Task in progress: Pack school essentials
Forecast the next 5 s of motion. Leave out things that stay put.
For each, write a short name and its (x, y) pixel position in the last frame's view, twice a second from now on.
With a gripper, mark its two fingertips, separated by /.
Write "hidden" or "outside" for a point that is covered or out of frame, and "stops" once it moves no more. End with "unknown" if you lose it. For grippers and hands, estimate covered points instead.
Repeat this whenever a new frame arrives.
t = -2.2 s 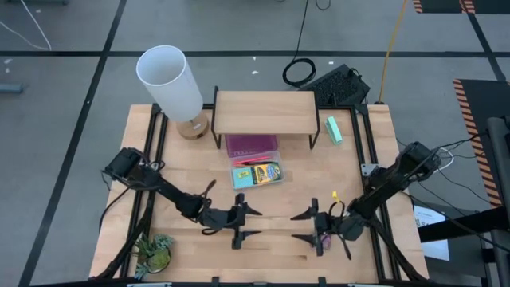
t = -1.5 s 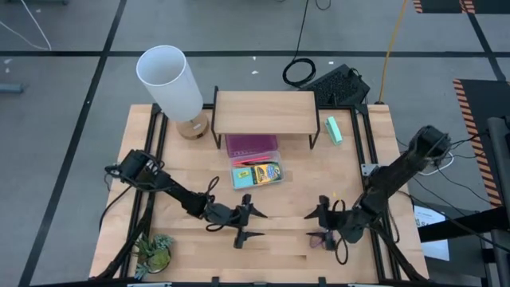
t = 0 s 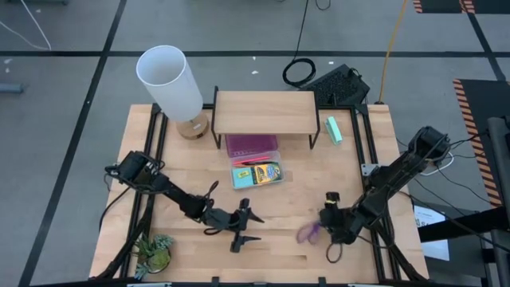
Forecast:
purple-handled scissors: (316, 226) (308, 217) (308, 217) (299, 219) (292, 222) (291, 221) (289, 219) (281, 201) (263, 167) (255, 168) (255, 169)
robot's left gripper: (264, 223)/(261, 240) (265, 222)/(262, 238) (265, 222)/(262, 239) (264, 224)/(261, 241) (264, 224)/(261, 240) (264, 224)/(261, 240) (264, 224)/(261, 240) (250, 196)/(250, 214) (244, 161)/(247, 177) (239, 149)/(244, 164) (239, 150)/(244, 165)
robot's right gripper: (320, 224)/(320, 214) (310, 221)/(308, 208) (318, 219)/(317, 205) (301, 232)/(300, 218) (295, 227)/(292, 213) (298, 222)/(295, 210) (298, 216)/(297, 211) (286, 206)/(285, 202) (264, 165)/(264, 162) (259, 168)/(259, 165) (256, 168)/(257, 165)

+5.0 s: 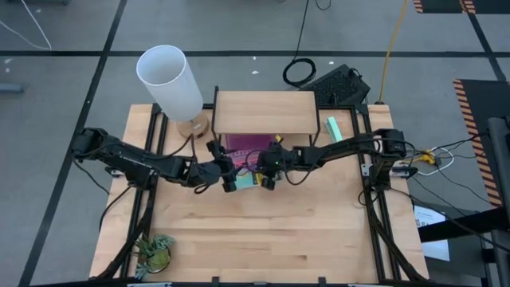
purple-handled scissors: (255, 169) (255, 168) (256, 169) (253, 170) (253, 170) (254, 178) (256, 190) (257, 193) (257, 193) (256, 193) (270, 207)
pencil box with purple lid: (254, 159) (254, 159) (255, 159) (255, 159) (255, 160) (258, 165) (262, 174) (264, 177) (264, 177) (263, 177) (269, 189)
robot's left gripper: (239, 150)/(244, 165) (239, 156)/(244, 172) (237, 150)/(243, 165) (231, 156)/(237, 170) (234, 163)/(237, 177) (234, 166)/(238, 180) (234, 166)/(238, 179) (233, 163)/(239, 176) (238, 161)/(243, 174) stops
robot's right gripper: (256, 168)/(257, 165) (258, 173)/(260, 166) (261, 163)/(263, 154) (270, 161)/(273, 153) (271, 160)/(274, 153) (272, 172)/(274, 164) (273, 190)/(274, 181) (292, 165)/(298, 160) (294, 164)/(302, 160) (288, 162)/(295, 158) (285, 162)/(287, 159)

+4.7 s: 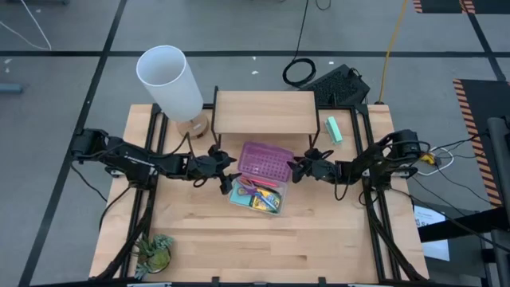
purple-handled scissors: (254, 194) (281, 215) (291, 213) (292, 213) (299, 214) (299, 214) (299, 214) (299, 214) (295, 213) (281, 208) hidden
pencil box with purple lid: (261, 178) (273, 197) (281, 199) (283, 199) (290, 202) (288, 202) (288, 202) (288, 202) (286, 201) (276, 199) (272, 198)
robot's left gripper: (237, 161)/(242, 174) (237, 161)/(242, 174) (238, 158)/(243, 172) (260, 170)/(263, 183) (269, 171)/(270, 185) stops
robot's right gripper: (287, 162)/(292, 158) (283, 163)/(284, 161) (284, 161)/(285, 161) (285, 161)/(285, 160) (290, 169)/(294, 160) (305, 182)/(307, 171) (324, 206)/(323, 196) (326, 219)/(326, 211) (314, 221)/(314, 214) (293, 215)/(294, 208) (290, 219)/(289, 211)

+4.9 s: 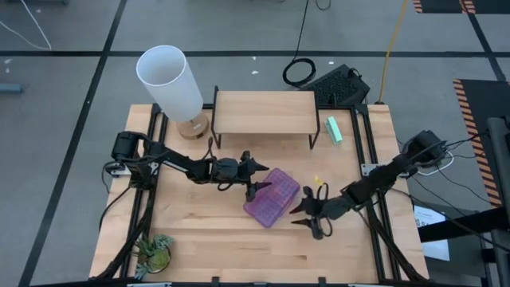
robot's left gripper: (269, 169)/(272, 183) (269, 170)/(271, 183) (259, 173)/(262, 187) (259, 173)/(262, 186) (253, 180)/(255, 194) (252, 178)/(257, 191) (256, 180)/(260, 193) (254, 176)/(257, 190) (251, 170)/(256, 183) (251, 162)/(256, 176) (253, 162)/(259, 175)
robot's right gripper: (291, 222)/(290, 214) (285, 195)/(286, 187) (286, 197)/(289, 190) (284, 196)/(286, 188) (292, 182)/(295, 174) (301, 181)/(304, 175) (300, 181)/(305, 173) (301, 194)/(299, 183) (299, 188)/(301, 178) stops

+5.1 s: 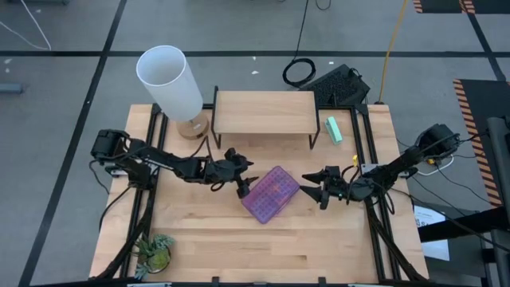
robot's left gripper: (254, 164)/(259, 177) (251, 166)/(254, 181) (245, 184)/(246, 198) (255, 197)/(255, 212) (257, 198)/(257, 213) (255, 197)/(256, 211) (254, 184)/(258, 197) (263, 193)/(264, 205) (265, 193)/(266, 205) (266, 189)/(267, 202) (267, 183)/(269, 197)
robot's right gripper: (300, 187)/(302, 177) (301, 175)/(306, 168) (296, 195)/(301, 192) (293, 197)/(298, 199) (293, 197)/(300, 198) (292, 199)/(299, 197) (291, 200)/(298, 197) (288, 198)/(294, 194) (287, 198)/(292, 194) stops

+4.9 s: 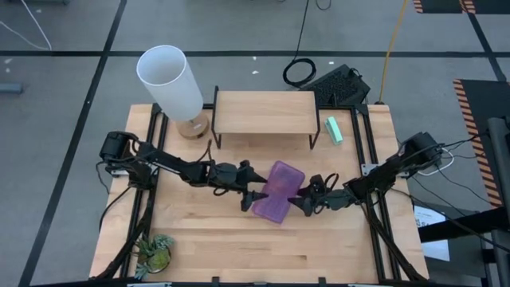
robot's left gripper: (268, 183)/(269, 197) (262, 182)/(265, 195) (255, 178)/(260, 191) (256, 181)/(260, 193) (256, 181)/(261, 193) (258, 178)/(263, 190) (255, 172)/(260, 185) (254, 172)/(258, 185) (251, 178)/(254, 191) (254, 181)/(257, 193) (257, 181)/(260, 194)
robot's right gripper: (286, 197)/(290, 190) (285, 192)/(290, 185) (288, 191)/(294, 186) (288, 190)/(297, 187) (285, 187)/(290, 180) (285, 186)/(289, 182) (286, 186)/(288, 180) (291, 189)/(300, 180) (286, 186)/(295, 181) stops

